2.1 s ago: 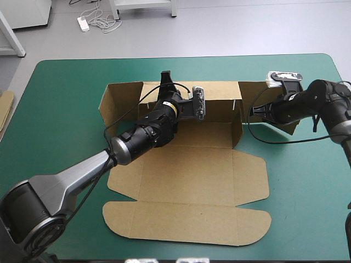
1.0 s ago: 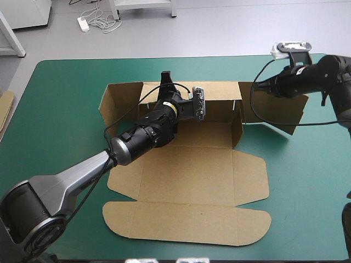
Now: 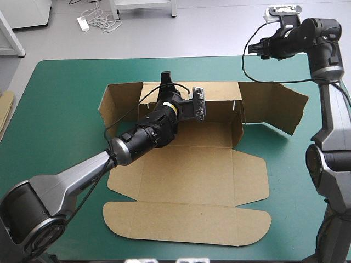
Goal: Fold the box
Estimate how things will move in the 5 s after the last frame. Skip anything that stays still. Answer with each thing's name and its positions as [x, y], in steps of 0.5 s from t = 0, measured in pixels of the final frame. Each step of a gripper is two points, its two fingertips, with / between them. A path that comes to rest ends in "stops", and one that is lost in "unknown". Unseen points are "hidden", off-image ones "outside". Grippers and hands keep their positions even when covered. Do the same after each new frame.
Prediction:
brown cardboard box: [191, 159] [191, 159] [191, 160] [185, 160] [181, 160] stops
right gripper: [264, 56]/[267, 58] [256, 72]/[259, 74] [253, 78]/[256, 80] [253, 87]/[256, 89] [249, 97]/[251, 99] [239, 107]/[241, 110] [228, 117]/[230, 121] [222, 121]/[223, 125] [220, 116]/[221, 120] [218, 112]/[219, 116] [219, 116]/[220, 120]

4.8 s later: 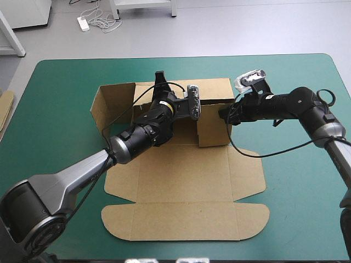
brown cardboard box: [179, 161] [179, 161] [179, 161] [179, 160] [180, 160] [187, 167] [191, 173] [192, 172] [197, 171] [204, 165] [208, 165]
left gripper: [172, 111]/[174, 127] [172, 111]/[174, 127] [172, 111]/[174, 127] [172, 111]/[175, 127] [173, 111]/[175, 127] [174, 115]/[178, 134] [182, 124]/[189, 150] [138, 120]/[142, 141] [54, 107]/[55, 113] [39, 110]/[39, 113] [40, 109]/[40, 112]
right gripper: [219, 111]/[220, 116] [218, 123]/[219, 127] [215, 115]/[216, 119] [218, 115]/[221, 119] [221, 115]/[225, 118] [221, 115]/[225, 117] [221, 115]/[226, 117] [223, 112]/[228, 114] [226, 107]/[231, 110] [233, 92]/[238, 94] [238, 94]/[243, 94]

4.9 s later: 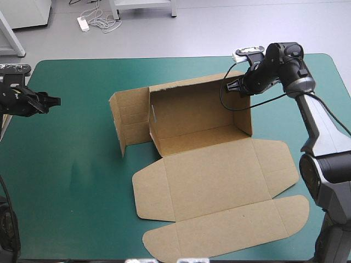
brown cardboard box: [208, 167] [206, 160] [206, 155] [205, 151] [205, 150] [205, 150] [205, 150] [206, 148] [209, 121] [208, 104] [204, 103]
left gripper: [39, 109]/[39, 112] [41, 108]/[41, 111] [41, 108]/[41, 111] [44, 108]/[44, 112] [45, 108]/[45, 112] [45, 108]/[45, 112] [45, 108]/[45, 112] [45, 108]/[45, 112] [61, 109]/[60, 112] [88, 103]/[87, 106] [108, 93]/[108, 96]
right gripper: [239, 94]/[243, 95] [236, 93]/[241, 93] [232, 84]/[240, 83] [240, 89]/[249, 89] [236, 93]/[248, 91] [228, 91]/[243, 89] [226, 94]/[241, 91] [230, 91]/[239, 90] [246, 64]/[251, 63] [258, 44]/[262, 45] [259, 41]/[263, 42]

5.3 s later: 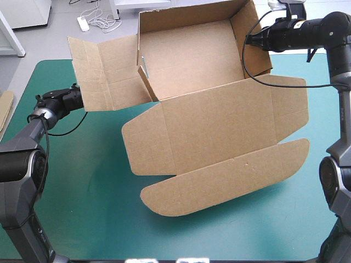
brown cardboard box: [202, 103] [210, 104] [218, 106] [222, 107] [221, 108] [215, 113] [204, 122] [193, 129] [184, 138] [181, 143] [180, 146]
left gripper: [114, 88]/[114, 91] [129, 74]/[129, 77] [144, 60]/[144, 64] [155, 54]/[155, 59] [167, 62]/[166, 66] [166, 71]/[163, 75] [152, 84]/[145, 85] [144, 87]/[138, 87] [141, 94]/[135, 94] [143, 99]/[136, 98] [147, 101]/[138, 100]
right gripper: [256, 43]/[260, 43] [257, 45]/[262, 45] [259, 46]/[263, 46] [259, 47]/[264, 47] [258, 50]/[263, 50] [251, 56]/[255, 56] [238, 64]/[243, 63] [233, 73]/[238, 72] [224, 87]/[229, 86] [220, 94]/[226, 94] [219, 99]/[225, 98]

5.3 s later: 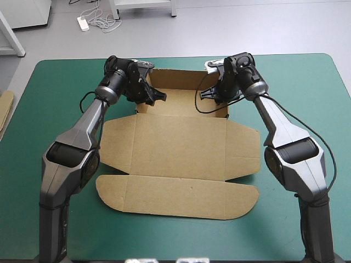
brown cardboard box: [179, 147] [181, 145] [181, 142] [181, 142] [181, 142] [181, 142] [187, 143] [228, 144] [278, 138] [285, 140] [289, 141]
left gripper: [150, 103]/[139, 102] [156, 90]/[135, 88] [139, 85]/[115, 82] [104, 99]/[75, 89] [77, 159]/[48, 149] [72, 186]/[44, 176] [75, 190]/[47, 179] [75, 190]/[47, 179] [74, 189]/[47, 178] [72, 188]/[44, 178] [67, 186]/[39, 175]
right gripper: [218, 102]/[225, 101] [216, 88]/[237, 87] [224, 79]/[245, 77] [227, 79]/[247, 77] [229, 84]/[249, 83] [223, 94]/[244, 93] [223, 99]/[239, 99] [262, 97]/[268, 96] [328, 102]/[334, 102] [337, 110]/[345, 113] [346, 104]/[350, 107]

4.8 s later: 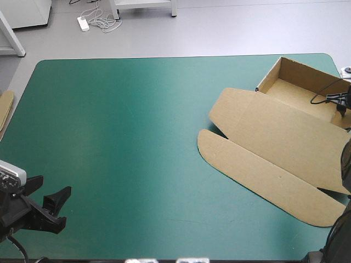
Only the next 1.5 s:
left gripper: [71, 187]/[43, 177] [59, 182]/[29, 173] [33, 178]/[4, 172] [17, 183]/[0, 178]
right gripper: [342, 116]/[350, 119] [340, 89]/[345, 92] [301, 97]/[324, 96] [300, 146]/[323, 139]

